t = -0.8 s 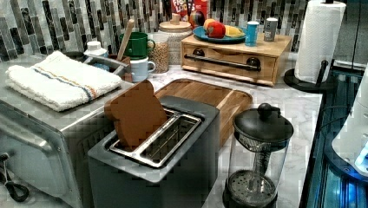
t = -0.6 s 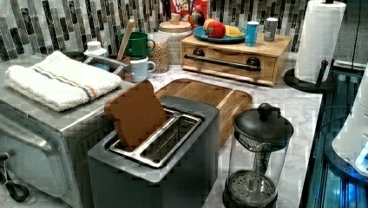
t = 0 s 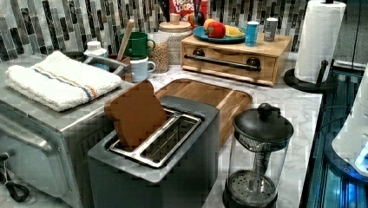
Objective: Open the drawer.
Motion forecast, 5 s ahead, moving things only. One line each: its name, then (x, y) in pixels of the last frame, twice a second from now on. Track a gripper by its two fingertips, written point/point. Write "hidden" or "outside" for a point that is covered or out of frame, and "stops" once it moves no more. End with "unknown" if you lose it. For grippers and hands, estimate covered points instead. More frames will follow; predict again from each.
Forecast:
black robot gripper: (167, 20)/(197, 14) (184, 28)/(205, 22) (197, 33)/(212, 27) (205, 36)/(219, 29) (204, 50)/(218, 42) (209, 64)/(221, 56) (209, 67)/(220, 58) (208, 67)/(220, 58) (209, 71)/(221, 61) (208, 74)/(221, 64) (205, 73)/(220, 64)

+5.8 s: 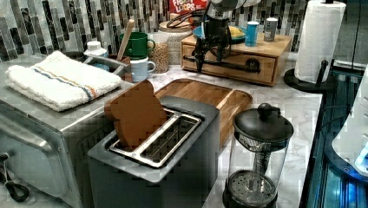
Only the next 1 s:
wooden drawer with black handle: (227, 64) (219, 72) (214, 77)
black robot gripper: (200, 72)/(219, 64) (182, 87)/(200, 79) (171, 95)/(189, 87)

